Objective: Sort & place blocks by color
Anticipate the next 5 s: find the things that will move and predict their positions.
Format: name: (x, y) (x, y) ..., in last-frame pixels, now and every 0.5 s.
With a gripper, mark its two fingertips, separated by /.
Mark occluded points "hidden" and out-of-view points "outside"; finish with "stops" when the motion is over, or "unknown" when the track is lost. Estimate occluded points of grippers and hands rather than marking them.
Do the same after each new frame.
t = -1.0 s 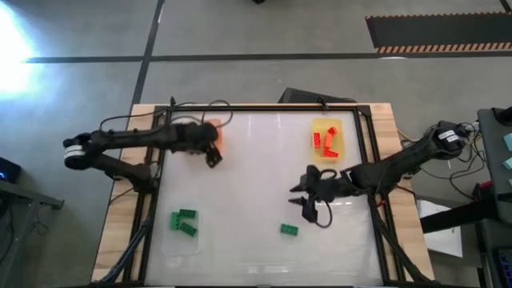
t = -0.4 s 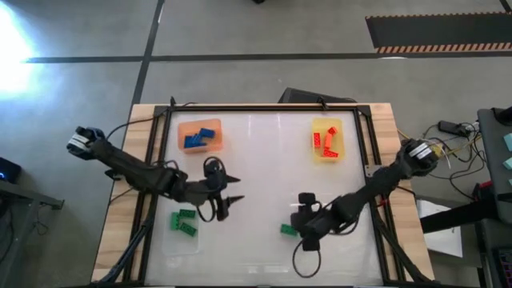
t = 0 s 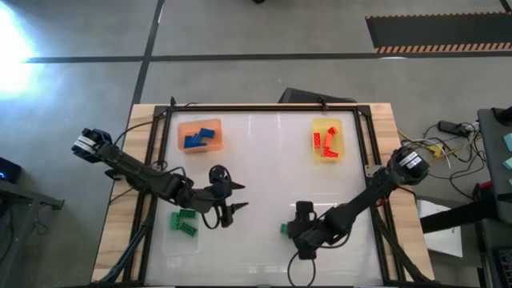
green block: (290, 230) (289, 230) (285, 223) (279, 218) (272, 211) (270, 201) (270, 199) (263, 189) hidden (185, 212) hidden
robot's left gripper: (245, 188)/(248, 203) (245, 188)/(248, 203) (247, 188)/(251, 203) (251, 187)/(254, 203) (261, 193)/(263, 210) (270, 193)/(272, 210) (272, 196)/(273, 204) (267, 184)/(270, 192) (209, 188)/(214, 193) (184, 202)/(192, 208) (218, 205)/(218, 216)
robot's right gripper: (293, 237)/(293, 224) (293, 237)/(294, 223) (291, 233)/(291, 226) (277, 222)/(277, 215) (273, 212)/(272, 204) (271, 206)/(270, 198) (269, 206)/(269, 196) (275, 202)/(275, 187) (291, 186)/(292, 171) (289, 188)/(291, 173) (300, 187)/(300, 173)

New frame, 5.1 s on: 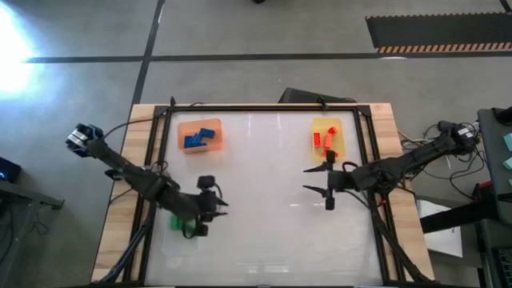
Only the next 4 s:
robot's left gripper: (227, 206)/(226, 213) (218, 179)/(218, 179) (211, 174)/(211, 174) (211, 174)/(211, 174) (213, 176)/(213, 176) (214, 179)/(214, 179) stops
robot's right gripper: (303, 186)/(303, 173) (317, 172)/(318, 163) (330, 157)/(331, 152) (325, 163)/(325, 161) (322, 172)/(322, 170) stops

